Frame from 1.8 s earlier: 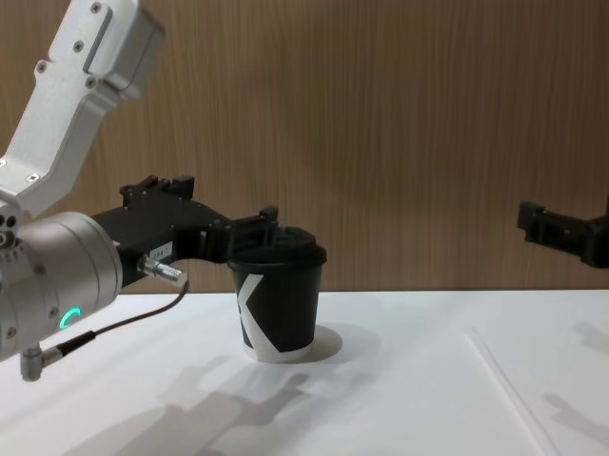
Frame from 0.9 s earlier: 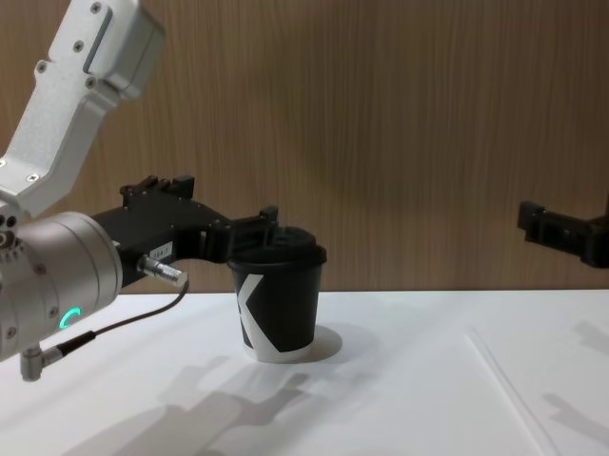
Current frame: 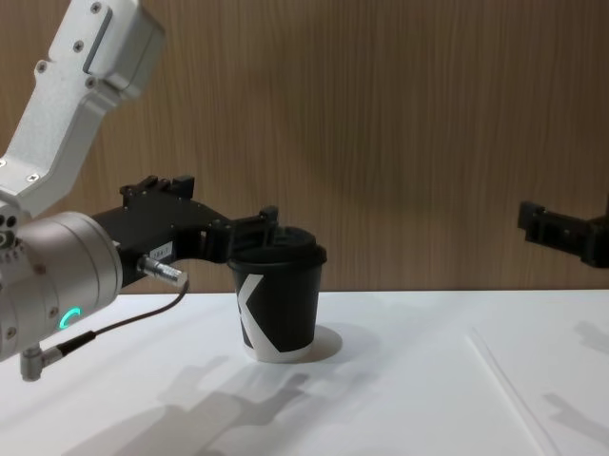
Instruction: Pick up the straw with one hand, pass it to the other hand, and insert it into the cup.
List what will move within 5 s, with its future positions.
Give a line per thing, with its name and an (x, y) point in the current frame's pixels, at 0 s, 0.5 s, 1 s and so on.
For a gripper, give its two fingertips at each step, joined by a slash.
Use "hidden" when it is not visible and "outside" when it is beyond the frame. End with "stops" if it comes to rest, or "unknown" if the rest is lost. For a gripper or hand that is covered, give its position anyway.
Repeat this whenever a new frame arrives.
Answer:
right gripper: (525, 215)/(607, 197) (547, 233)/(607, 212) (569, 264)/(607, 237) (548, 299)/(607, 268) (515, 336)/(584, 301) (486, 367)/(561, 330) (477, 380)/(553, 344) (476, 397)/(551, 359) (475, 411)/(551, 377) (474, 425)/(551, 395) (476, 436)/(548, 411)

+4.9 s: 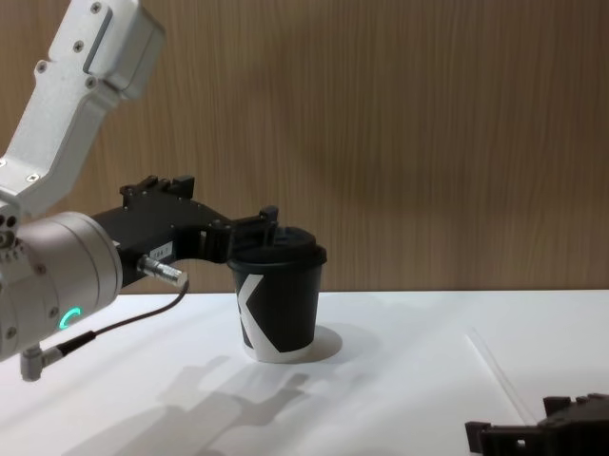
white plastic straw: (512, 396) (481, 394) (451, 392) (444, 390) (482, 348) (503, 259) (480, 183) (457, 107) (437, 40) (429, 18) (427, 12)
right gripper: (473, 436)/(551, 409) (489, 434)/(536, 417) (506, 433)/(522, 425) (512, 431)/(519, 427) (543, 388)/(549, 384) (573, 306)/(579, 302) (550, 224)/(555, 219) (527, 142)/(532, 136) (506, 71)/(511, 63) (495, 47)/(501, 38) (493, 39)/(497, 31)

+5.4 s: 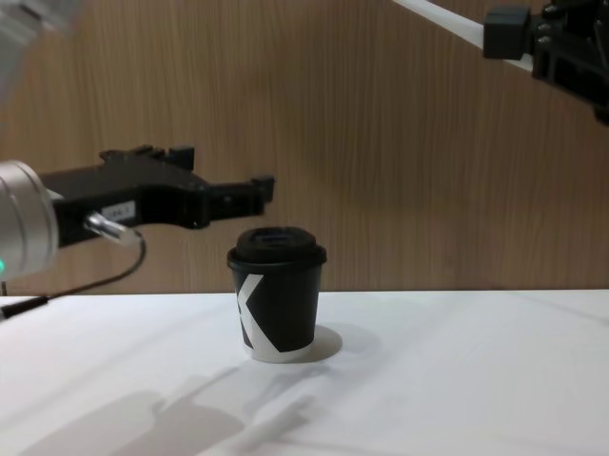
left gripper: (267, 187)/(187, 157) (248, 141)/(172, 125) (240, 101)/(172, 102) (250, 50)/(194, 75) (266, 0)/(224, 36) (266, 0)/(248, 6) (278, 0)/(263, 3) (290, 0)/(279, 1) (306, 0)/(298, 0) (311, 0)/(307, 0) (312, 0)/(309, 0)

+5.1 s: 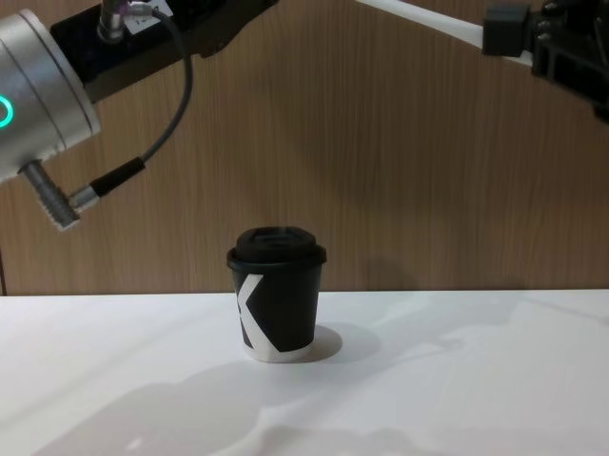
white plastic straw: (422, 16) (396, 45) (385, 51) (360, 51) (325, 50) (269, 46) (228, 68) (224, 87) (221, 102) (227, 105) (234, 109)
left gripper: (312, 0)/(309, 0) (310, 0)/(307, 0) (306, 0)/(303, 0) (294, 0)/(291, 0) (274, 0)/(272, 0) (235, 0)/(236, 0) (208, 0)/(213, 0) (208, 24)/(216, 26) (209, 45)/(220, 48) (218, 54)/(228, 56) (227, 64)/(237, 66)
right gripper: (490, 35)/(495, 27) (476, 50)/(491, 14) (464, 71)/(497, 2) (461, 78)/(501, 0) stops

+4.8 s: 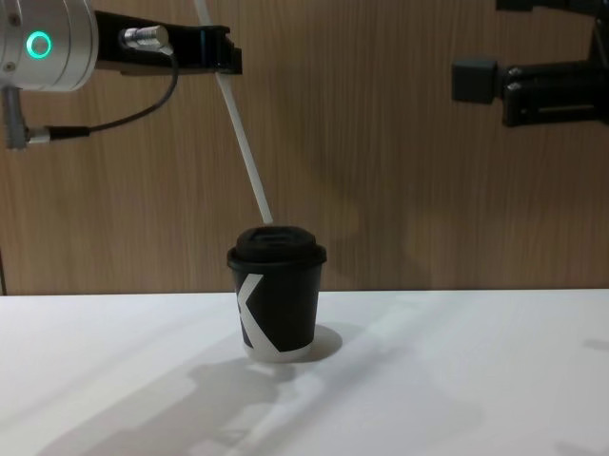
white plastic straw: (231, 106) (239, 114) (243, 122) (250, 150) (280, 244) (282, 250) stops
left gripper: (224, 59)/(233, 61) (233, 72)/(243, 74) (238, 85)/(248, 88) (240, 100)/(254, 103) (240, 107)/(274, 111) (236, 107)/(291, 109) (237, 93)/(297, 93) (238, 68)/(300, 64) (244, 44)/(309, 39) (254, 24)/(320, 21) (263, 4)/(331, 4)
right gripper: (461, 81)/(503, 0) (461, 81)/(503, 0) (461, 81)/(503, 0) (461, 81)/(503, 0) (461, 81)/(503, 0) (458, 75)/(502, 0) (442, 40)/(488, 0) (422, 0)/(471, 0) outside outside outside

